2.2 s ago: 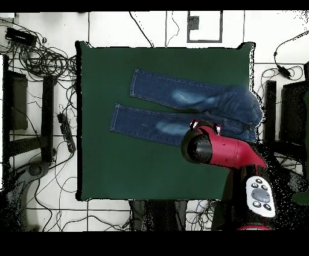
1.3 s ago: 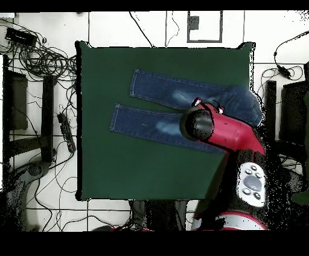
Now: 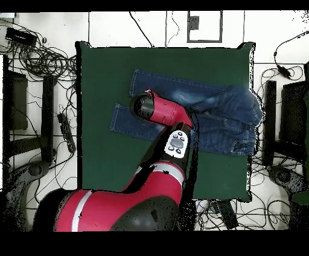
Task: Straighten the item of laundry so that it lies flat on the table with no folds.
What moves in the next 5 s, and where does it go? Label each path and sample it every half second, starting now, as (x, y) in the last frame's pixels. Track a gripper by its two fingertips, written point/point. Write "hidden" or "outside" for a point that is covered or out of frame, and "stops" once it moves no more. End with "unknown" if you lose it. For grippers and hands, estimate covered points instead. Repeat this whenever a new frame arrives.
gripper: (157, 94)/(164, 100) (153, 93)/(160, 99) (154, 93)/(161, 99) (162, 86)/(168, 92) (168, 75)/(174, 82) (165, 79)/(170, 87) (150, 94)/(156, 101) (149, 94)/(154, 101) (148, 98)/(154, 105) (158, 90)/(166, 96) (168, 69)/(175, 74)

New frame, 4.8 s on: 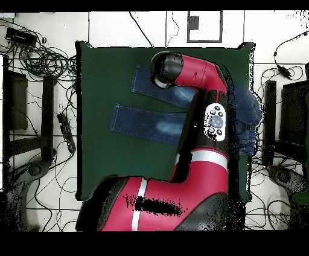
gripper: (165, 74)/(173, 80) (169, 71)/(176, 77) (169, 76)/(177, 82) (169, 74)/(174, 78) (170, 72)/(170, 72) (170, 73)/(170, 73) (165, 83)/(165, 83) (165, 87)/(165, 87) (166, 84)/(166, 84) (165, 77)/(165, 77) (163, 77)/(163, 77)

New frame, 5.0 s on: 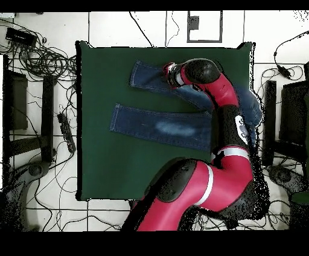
blue denim jeans: (192, 112) (192, 112) (191, 112) (191, 112) (190, 111) (188, 109) stops
gripper: (163, 77)/(163, 77) (152, 82)/(152, 82) (142, 84)/(142, 84) (139, 83)/(139, 83) (135, 81)/(135, 81) (125, 76)/(125, 76) (121, 74)/(121, 74) (120, 75)/(120, 75) (128, 82)/(128, 82) (136, 85)/(136, 85) (141, 88)/(141, 88)

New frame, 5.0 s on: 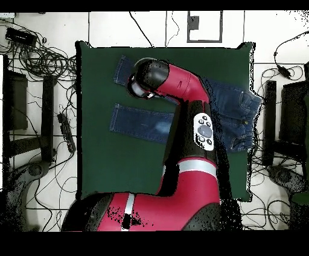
gripper: (142, 90)/(142, 90) (147, 103)/(147, 103) (148, 122)/(148, 122) (160, 119)/(160, 119) (160, 119)/(160, 119) (160, 119)/(160, 119) (159, 120)/(159, 120) (147, 123)/(147, 123) (143, 123)/(143, 123) stops

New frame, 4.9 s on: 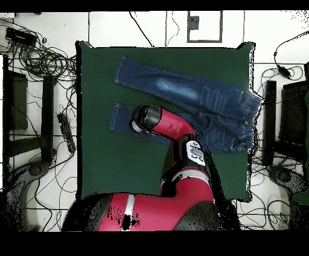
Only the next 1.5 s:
gripper: (142, 124)/(142, 124) (142, 123)/(142, 123) (141, 122)/(141, 122) (137, 119)/(137, 119)

